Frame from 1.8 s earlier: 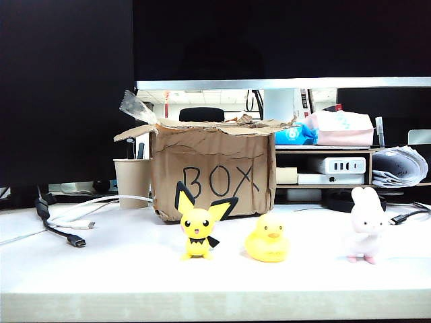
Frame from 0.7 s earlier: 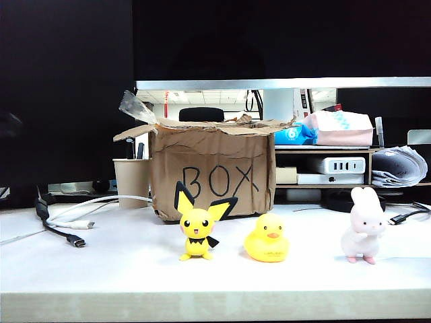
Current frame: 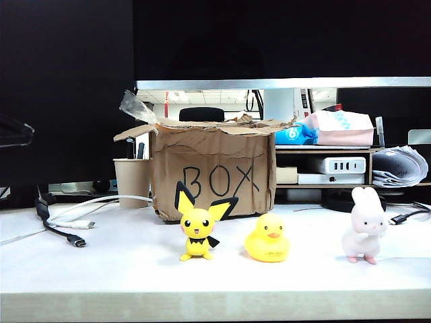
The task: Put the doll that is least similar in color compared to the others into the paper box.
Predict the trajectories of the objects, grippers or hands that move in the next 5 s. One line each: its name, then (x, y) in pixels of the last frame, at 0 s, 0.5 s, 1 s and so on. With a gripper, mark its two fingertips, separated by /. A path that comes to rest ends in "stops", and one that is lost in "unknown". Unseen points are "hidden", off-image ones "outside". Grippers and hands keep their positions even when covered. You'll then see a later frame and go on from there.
robot's right gripper: outside outside outside (371, 169)/(377, 171) (351, 181)/(381, 190) (347, 183)/(391, 190) (343, 203)/(388, 208) (338, 214)/(384, 217) (340, 226)/(384, 227) (342, 227)/(383, 228) (347, 226)/(370, 228)

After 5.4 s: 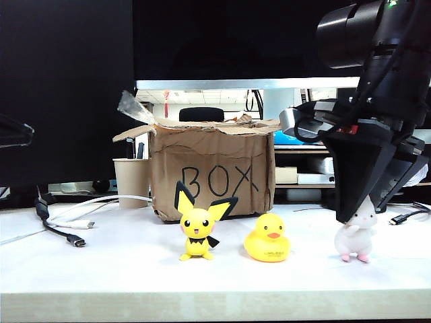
white rabbit doll: (356, 225) (347, 194) (303, 108) (238, 70) hidden hidden hidden hidden hidden hidden hidden
robot's left gripper: (33, 135)/(33, 135) (33, 135)/(33, 135) (33, 135)/(33, 135) (33, 135)/(33, 135) (33, 135)/(33, 135) (33, 135)/(33, 135) (29, 136)/(29, 136) outside outside stops
robot's right gripper: (344, 223)/(358, 224) (357, 218)/(371, 220) (300, 86)/(313, 91) (225, 62)/(236, 67) (217, 87)/(233, 93) (228, 72)/(229, 73) (289, 52)/(290, 52) (320, 18)/(321, 18) (368, 33)/(369, 33) (386, 73)/(387, 73) (401, 106)/(402, 106)

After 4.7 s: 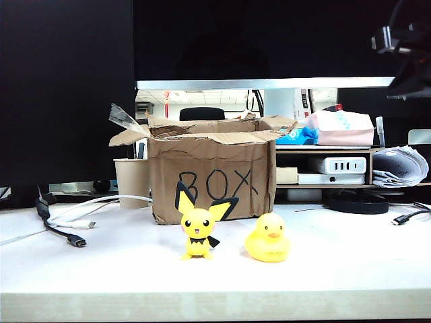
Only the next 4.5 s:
robot's right gripper: (390, 92)/(391, 92) (404, 110)/(405, 110) (404, 117)/(405, 117) (411, 109)/(413, 109) outside outside outside outside stops

